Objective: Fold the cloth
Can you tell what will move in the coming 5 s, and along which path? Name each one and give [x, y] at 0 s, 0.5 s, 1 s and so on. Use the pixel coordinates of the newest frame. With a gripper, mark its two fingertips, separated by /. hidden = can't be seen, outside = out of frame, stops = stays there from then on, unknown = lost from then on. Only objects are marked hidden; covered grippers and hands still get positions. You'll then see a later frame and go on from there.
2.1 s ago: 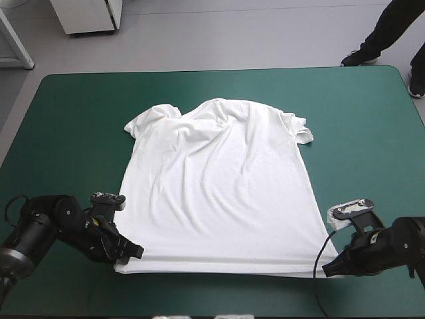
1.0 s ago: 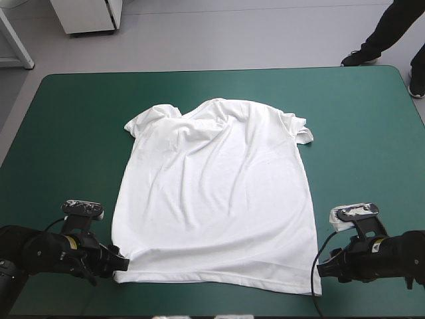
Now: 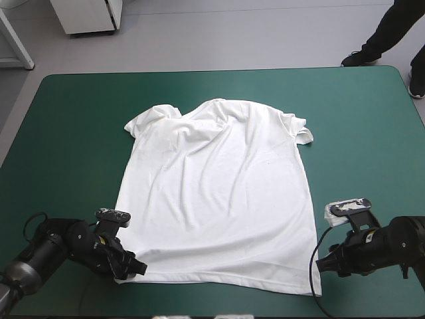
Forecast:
white T-shirt: [216, 197] [216, 197] [216, 197] [217, 196] [217, 187] [211, 141] [210, 83] [225, 61] [229, 63] [225, 60] [224, 63]
left gripper: [133, 257]/[121, 279] [129, 269]/[125, 272] [127, 264]/[124, 267] [127, 264]/[123, 267] [127, 244]/[124, 247] [117, 153]/[114, 157] [88, 64]/[85, 69] outside outside outside [156, 31]/[154, 34]
right gripper: [331, 249]/[343, 276] [327, 260]/[339, 284] [313, 272]/[329, 293] [298, 279]/[314, 294] [304, 262]/[308, 264] [305, 150]/[307, 154] [325, 56]/[328, 62] outside outside outside [342, 36]/[344, 40]

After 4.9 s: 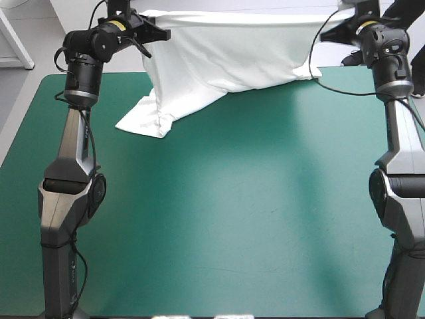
white T-shirt: [222, 58] [231, 82] [234, 105] [238, 142] [237, 169] [236, 185] [235, 187] stops
left gripper: [154, 21]/[152, 25] [164, 69]/[162, 72] [164, 128]/[161, 131] [170, 208]/[167, 211] [161, 263]/[157, 265] [143, 282]/[140, 285] [144, 270]/[138, 277] [148, 217]/[136, 240] [140, 153]/[131, 174] [150, 151]/[142, 169] [158, 158]/[152, 175]
right gripper: [343, 24]/[345, 28] [335, 84]/[337, 88] [330, 135]/[332, 138] [336, 188]/[338, 191] [342, 254]/[344, 257] [342, 287]/[345, 290] [338, 268]/[344, 277] [334, 209]/[346, 234] [328, 161]/[338, 184] [322, 147]/[331, 170] [322, 146]/[332, 168]

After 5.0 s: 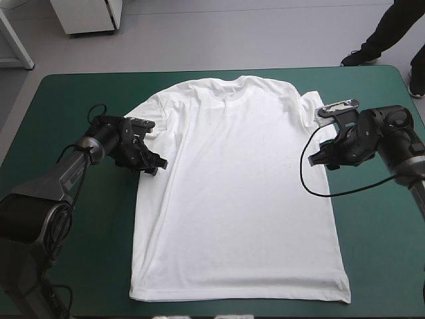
white T-shirt: [235, 189] [235, 189] [235, 189] [235, 189] [235, 188] [232, 182] [230, 157] [224, 96] [234, 59] [235, 91] [233, 126]
left gripper: [159, 158]/[152, 175] [153, 165]/[149, 172] [151, 168]/[147, 171] [151, 168]/[147, 171] [149, 165]/[146, 167] [138, 141]/[135, 144] [115, 90]/[112, 94] [105, 23]/[102, 27] [120, 1]/[118, 5] [132, 57]/[129, 61] [134, 117]/[131, 120]
right gripper: [323, 146]/[333, 169] [315, 143]/[324, 162] [309, 146]/[320, 158] [307, 161]/[321, 160] [308, 159]/[311, 161] [314, 140]/[316, 143] [337, 88]/[339, 91] [341, 25]/[344, 29] [348, 2]/[351, 6] [341, 57]/[343, 61] [333, 118]/[336, 121]

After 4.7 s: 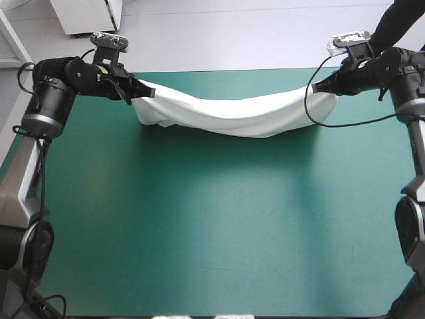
white T-shirt: [234, 113] [233, 136] [233, 159] [232, 177] stops
left gripper: [135, 90]/[133, 94] [133, 137]/[130, 140] [130, 183]/[127, 187] [129, 218]/[124, 224] [130, 209]/[122, 228] [120, 147]/[113, 169] [131, 144]/[126, 163] [140, 153]/[135, 168] [145, 165]/[142, 168] [161, 163]/[156, 168] [159, 153]/[151, 164]
right gripper: [335, 90]/[337, 94] [331, 138]/[334, 142] [328, 187]/[331, 189] [325, 221]/[330, 224] [321, 210]/[335, 215] [332, 152]/[342, 174] [334, 148]/[344, 171] [333, 147]/[343, 171] [331, 147]/[341, 170] stops

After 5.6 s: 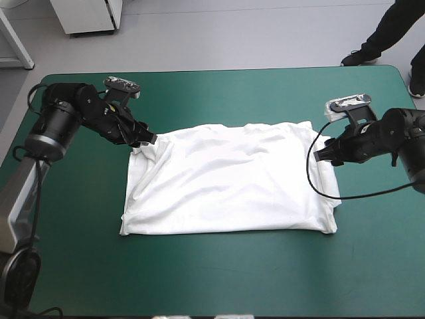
left gripper: [146, 126]/[135, 147] [138, 120]/[128, 143] [137, 120]/[127, 144] [137, 121]/[127, 145] [134, 121]/[124, 145] [134, 121]/[123, 146] [125, 139]/[114, 163] [113, 160]/[102, 186] [126, 194]/[115, 216] [137, 209]/[126, 229] [135, 220]/[129, 230]
right gripper: [327, 143]/[337, 165] [323, 134]/[331, 152] [322, 145]/[332, 156] [322, 159]/[330, 160] [319, 150]/[322, 152] [299, 152]/[302, 155] [305, 149]/[313, 154] [319, 144]/[331, 152] [333, 169]/[345, 187] [339, 177]/[351, 200] [337, 179]/[349, 202]

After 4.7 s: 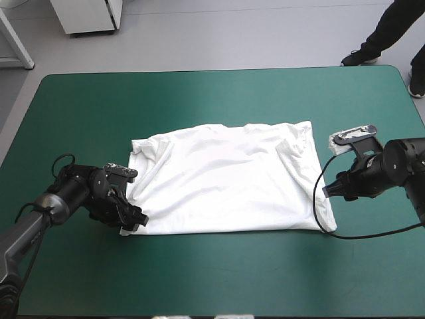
white T-shirt: [228, 180] [228, 180] [228, 180] [228, 180] [228, 180] [228, 179] [229, 178] [227, 163] stops
left gripper: [140, 210]/[129, 230] [132, 226]/[129, 229] [133, 227]/[129, 229] [133, 227]/[129, 229] [131, 222]/[127, 225] [127, 213]/[124, 216] [121, 201]/[118, 204] [126, 170]/[123, 173] [136, 161]/[134, 164] [139, 160]/[134, 172] [137, 140]/[129, 160]
right gripper: [339, 176]/[351, 199] [337, 181]/[349, 203] [324, 209]/[340, 218] [322, 220]/[331, 223] [326, 212]/[329, 215] [330, 199]/[333, 202] [340, 185]/[343, 188] [331, 145]/[334, 149] [317, 138]/[320, 141] [310, 132]/[317, 142] [327, 113]/[337, 132]

